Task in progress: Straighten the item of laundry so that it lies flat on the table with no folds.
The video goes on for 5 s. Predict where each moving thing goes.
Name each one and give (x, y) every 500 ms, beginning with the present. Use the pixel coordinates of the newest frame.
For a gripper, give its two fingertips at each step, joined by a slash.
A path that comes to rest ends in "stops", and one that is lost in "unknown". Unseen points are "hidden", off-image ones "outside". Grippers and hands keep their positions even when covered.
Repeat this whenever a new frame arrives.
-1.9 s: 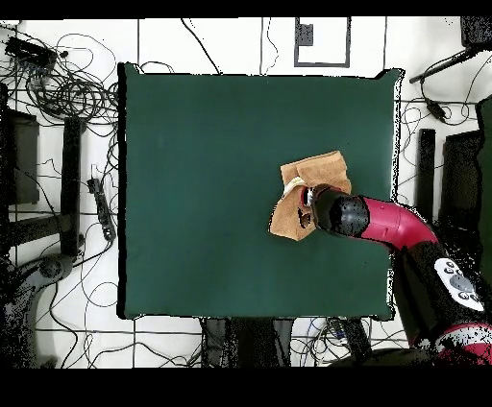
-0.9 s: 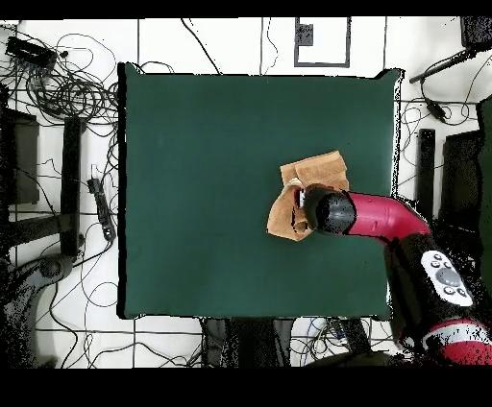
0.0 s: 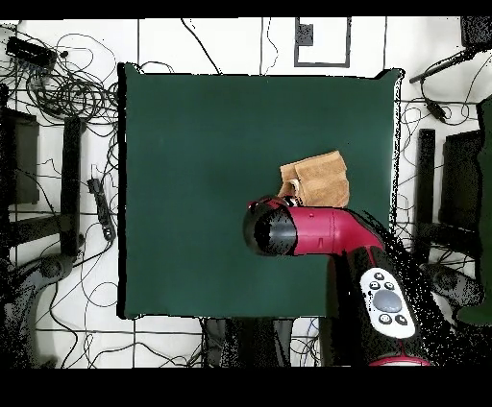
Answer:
gripper: (268, 204)/(284, 201) (279, 203)/(295, 201) (282, 206)/(297, 205) (283, 209)/(298, 208) (282, 208)/(297, 207) (276, 206)/(292, 205) (272, 204)/(288, 203) (274, 207)/(289, 206) (281, 208)/(296, 208) (284, 206)/(299, 206) (285, 204)/(300, 205)

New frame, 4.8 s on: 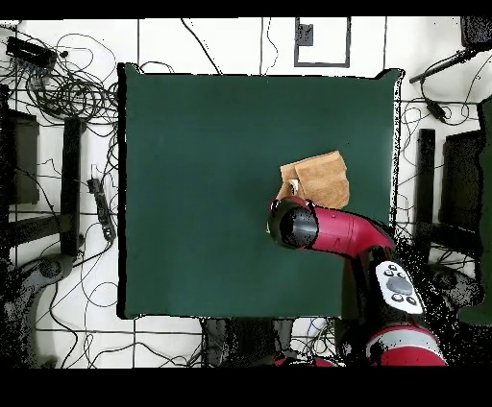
gripper: (285, 205)/(300, 205) (283, 204)/(298, 205) (280, 204)/(295, 204) (280, 197)/(295, 198) (282, 191)/(296, 192) (285, 189)/(300, 190) (283, 204)/(298, 205) (277, 211)/(292, 212) (277, 211)/(292, 212) (278, 212)/(292, 213) (279, 217)/(293, 218)

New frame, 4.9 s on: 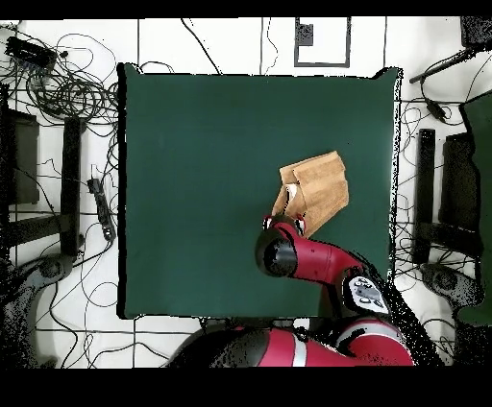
tan towel: (307, 197) (307, 199) (307, 200) (307, 200) (306, 201) (306, 204) (307, 207) (308, 207) (311, 211) stops
gripper: (279, 215)/(293, 216) (278, 221)/(292, 222) (284, 224)/(287, 224) (286, 225)/(286, 225) (286, 229)/(286, 229) (290, 240)/(290, 240) (295, 241)/(295, 241) (300, 244)/(300, 244) (313, 259)/(313, 259) (323, 262)/(323, 262) (319, 258)/(319, 258)

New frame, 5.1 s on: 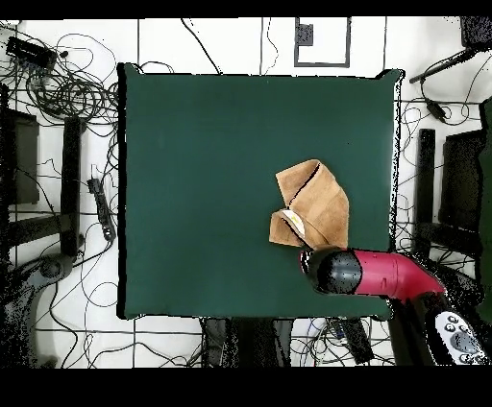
tan towel: (312, 211) (319, 219) (328, 234) (331, 238) (330, 239) (333, 247) (331, 256) (331, 256) (331, 256) (329, 252) (329, 251)
gripper: (318, 257)/(318, 257) (337, 264)/(337, 264) (356, 288)/(356, 288) (356, 290)/(356, 290) (351, 289)/(351, 289) (362, 297)/(362, 297) (367, 300)/(367, 300) (366, 300)/(366, 300) (362, 300)/(362, 300) (354, 293)/(354, 293) (354, 293)/(354, 293)

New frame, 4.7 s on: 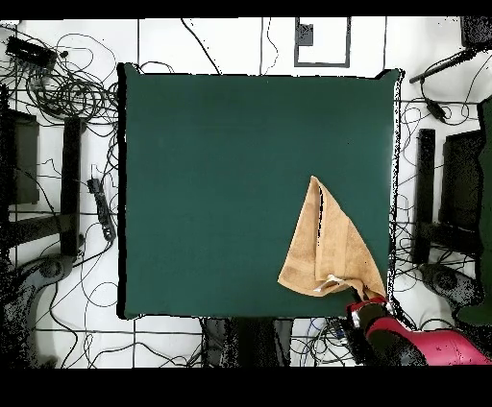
gripper: (354, 292)/(354, 292) (354, 293)/(354, 293) (355, 293)/(355, 293) (355, 293)/(355, 293) (359, 294)/(359, 294) (361, 294)/(361, 294) (357, 289)/(357, 289) (354, 284)/(354, 284) (352, 278)/(352, 278) (352, 275)/(352, 275) (351, 271)/(351, 271)

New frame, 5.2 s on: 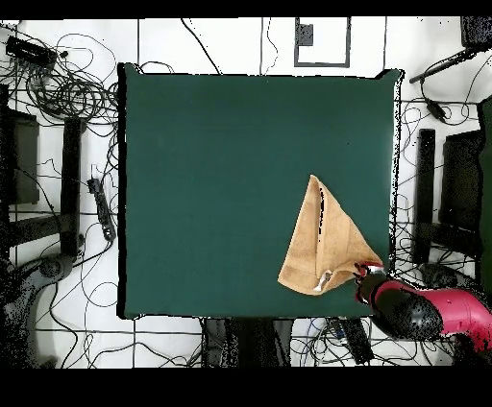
tan towel: (325, 245) (326, 245) (327, 244) (327, 244) (327, 244) (327, 243) (327, 245) (327, 246) (330, 249) (331, 258) (329, 273)
gripper: (351, 270)/(351, 270) (356, 270)/(356, 270) (361, 269)/(361, 269) (369, 269)/(369, 269) (370, 267)/(370, 267) (371, 267)/(371, 267) (370, 271)/(370, 271) (369, 274)/(369, 274) (372, 283)/(372, 283) (366, 309)/(366, 309) (356, 333)/(356, 333)

